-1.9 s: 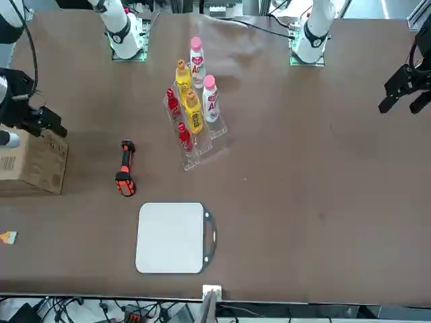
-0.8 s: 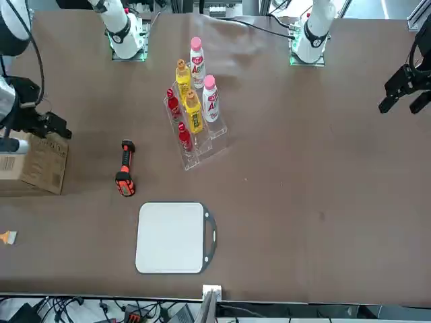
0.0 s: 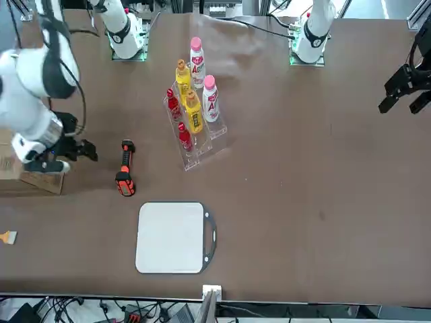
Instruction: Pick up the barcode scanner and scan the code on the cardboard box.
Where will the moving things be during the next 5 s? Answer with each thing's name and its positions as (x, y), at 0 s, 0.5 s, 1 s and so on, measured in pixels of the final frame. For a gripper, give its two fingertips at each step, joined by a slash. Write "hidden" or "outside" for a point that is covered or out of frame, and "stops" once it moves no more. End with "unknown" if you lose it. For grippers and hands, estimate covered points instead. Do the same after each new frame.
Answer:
orange and black barcode scanner: (125, 170) (125, 170) (125, 170) (125, 170) (125, 170) (125, 170) (124, 170) (123, 170) (106, 163) (62, 151) (14, 138)
left gripper: (96, 160)/(75, 160) (116, 161)/(98, 161) (129, 160)/(113, 161) (131, 161)/(115, 162) (133, 162)/(117, 163) (132, 162)/(120, 163) (129, 162)/(122, 162) (128, 162)/(120, 162) (111, 155)/(102, 155) (69, 141)/(57, 141) (22, 128)/(11, 128)

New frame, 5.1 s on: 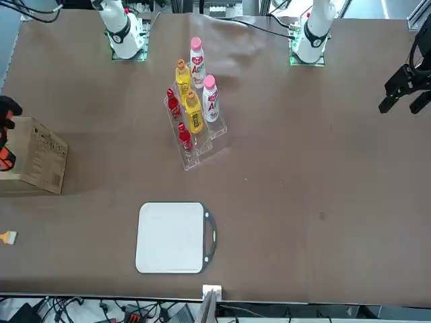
orange and black barcode scanner: (3, 135) (2, 138) (2, 140) (2, 136) (2, 133) (13, 138) (35, 147) (91, 160) (124, 165) (144, 167) (145, 170)
left gripper: (10, 125)/(0, 125) (9, 129)/(0, 129) (8, 131)/(0, 131) (9, 126)/(0, 126) (9, 124)/(0, 124) (21, 128)/(10, 128) (44, 137)/(31, 137) (98, 152)/(88, 151) (130, 157)/(121, 157) (149, 160)/(141, 160) (151, 162)/(143, 162)

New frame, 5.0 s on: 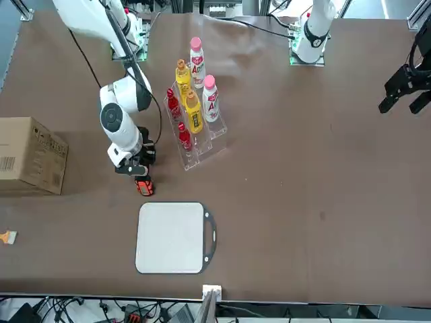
orange and black barcode scanner: (145, 170) (139, 173) (130, 170) (128, 168) stops
left gripper: (151, 162)/(143, 162) (143, 165)/(136, 165) (135, 162)/(127, 162) (132, 159)/(125, 159) (133, 160)/(123, 159) (135, 160)/(117, 159) (116, 156)/(96, 154) (74, 146)/(50, 141) (52, 134)/(26, 127) (58, 132)/(32, 129) (61, 132)/(36, 131)

